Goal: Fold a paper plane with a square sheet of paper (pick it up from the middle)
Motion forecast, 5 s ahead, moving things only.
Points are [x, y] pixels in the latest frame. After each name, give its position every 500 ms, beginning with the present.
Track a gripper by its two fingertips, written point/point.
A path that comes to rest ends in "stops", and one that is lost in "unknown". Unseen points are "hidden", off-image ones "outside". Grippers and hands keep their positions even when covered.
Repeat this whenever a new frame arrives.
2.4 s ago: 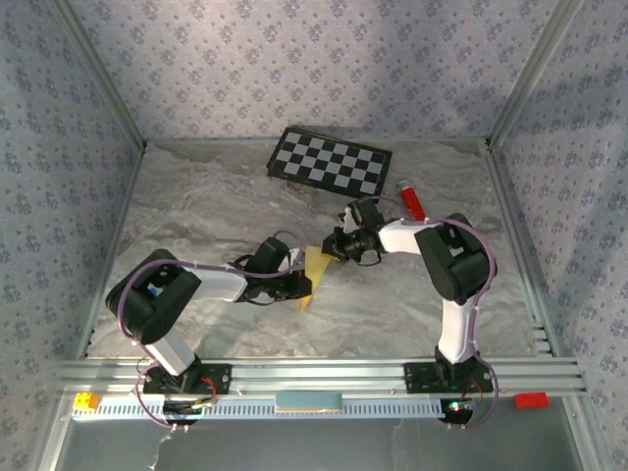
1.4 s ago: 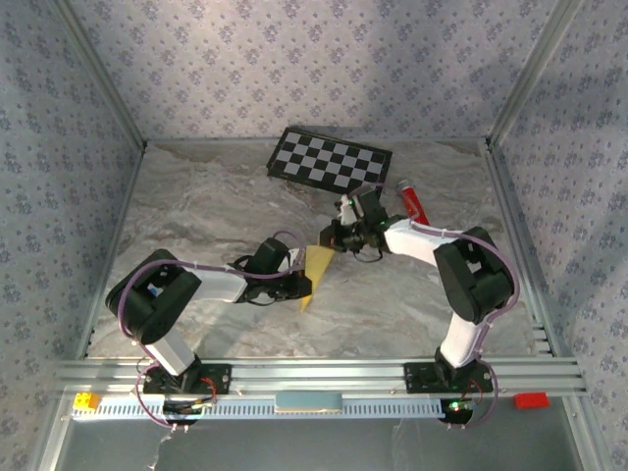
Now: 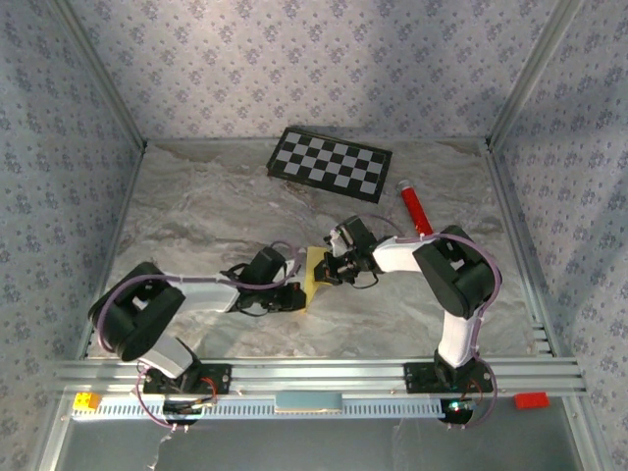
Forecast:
robot's left gripper: [306, 305]/[306, 305] [308, 295]/[309, 295] [312, 299]/[312, 299] [301, 315]/[301, 315] [297, 298]/[298, 298] [320, 276]/[320, 276] [312, 292]/[312, 292] [318, 290]/[318, 290] [318, 296]/[318, 296] stops
robot's right gripper: [315, 280]/[315, 280] [315, 280]/[316, 280] [315, 280]/[316, 280] [316, 280]/[316, 280] [316, 280]/[316, 280] [318, 278]/[318, 278] [318, 277]/[319, 277] [318, 276]/[319, 277] [321, 275]/[321, 276] [322, 266]/[322, 266] [341, 237]/[341, 237]

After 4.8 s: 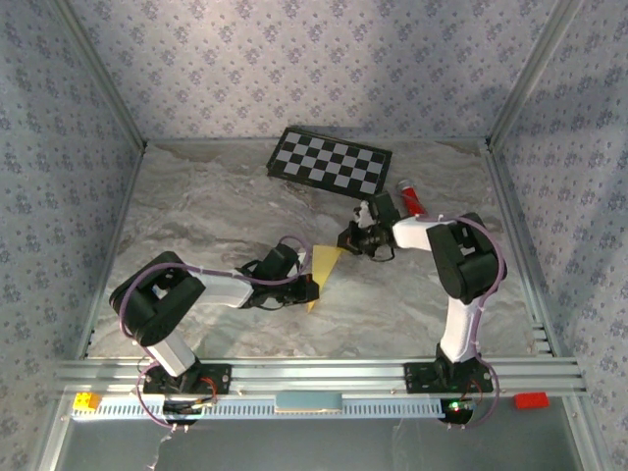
robot's left gripper: [319, 296]/[319, 296] [321, 297]/[321, 297] [321, 295]/[321, 295] [330, 282]/[330, 282] [317, 312]/[319, 312] [296, 300]/[298, 299] [301, 284]/[307, 281] [308, 282]/[312, 280] stops
robot's right gripper: [336, 247]/[337, 247] [329, 238]/[332, 239] [330, 261]/[330, 261] [331, 259]/[331, 259] [331, 259]/[332, 259] [329, 253]/[331, 254] [344, 264]/[347, 266] [342, 267]/[345, 269] stops

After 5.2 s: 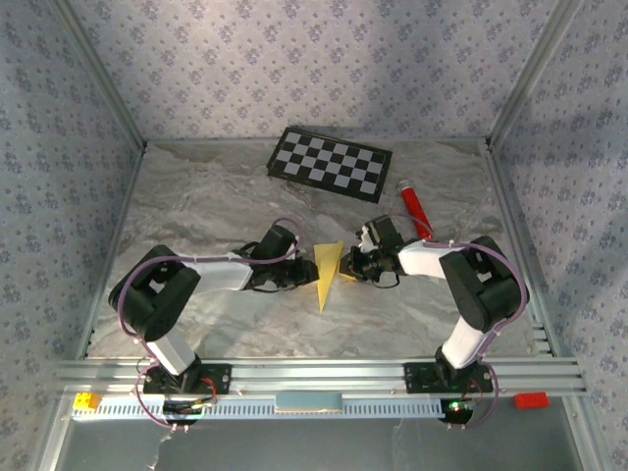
yellow folded paper: [327, 267] [327, 267] [328, 267] [329, 267] [318, 262] [298, 265] [291, 269] [291, 269] [291, 270] [294, 268] [298, 261]
robot's left gripper: [311, 280]/[318, 277] [314, 284]/[319, 282] [321, 286]/[325, 284] [328, 285]/[329, 285] [321, 278]/[321, 278] [289, 277]/[289, 277] [287, 282]/[288, 282] [286, 284]/[289, 284] [287, 286]/[290, 286] [287, 286]/[293, 286] [290, 277]/[301, 277]
robot's right gripper: [339, 271]/[342, 272] [339, 271]/[342, 272] [337, 271]/[340, 272] [335, 272]/[337, 274] [336, 269]/[339, 270] [337, 265]/[340, 267] [336, 266]/[339, 268] [334, 266]/[338, 268] [334, 266]/[338, 268] [335, 266]/[339, 268] [346, 254]/[349, 256]

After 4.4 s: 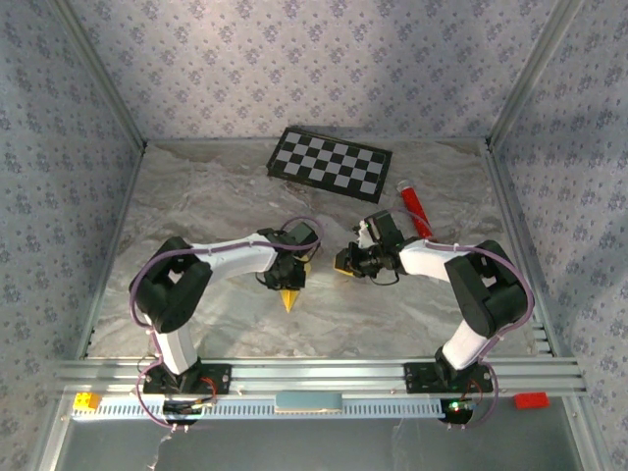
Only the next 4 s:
yellow folded paper: [293, 270] [297, 262] stops
red tube with grey cap: [416, 212] [416, 212] [416, 212] [416, 212] [416, 212] [410, 212] [403, 213] stops
robot's left gripper: [287, 286]/[293, 287] [289, 278]/[299, 279] [291, 275]/[303, 275] [290, 264]/[308, 263] [240, 247]/[266, 240] [163, 245]/[198, 233] [173, 236]/[206, 230] [176, 230]/[209, 226] [176, 230]/[209, 226]
robot's right gripper: [335, 266]/[338, 268] [343, 256]/[347, 257] [358, 248]/[362, 250] [388, 232]/[398, 235] [435, 215]/[460, 221] [422, 233]/[446, 234] [418, 226]/[451, 227] stops

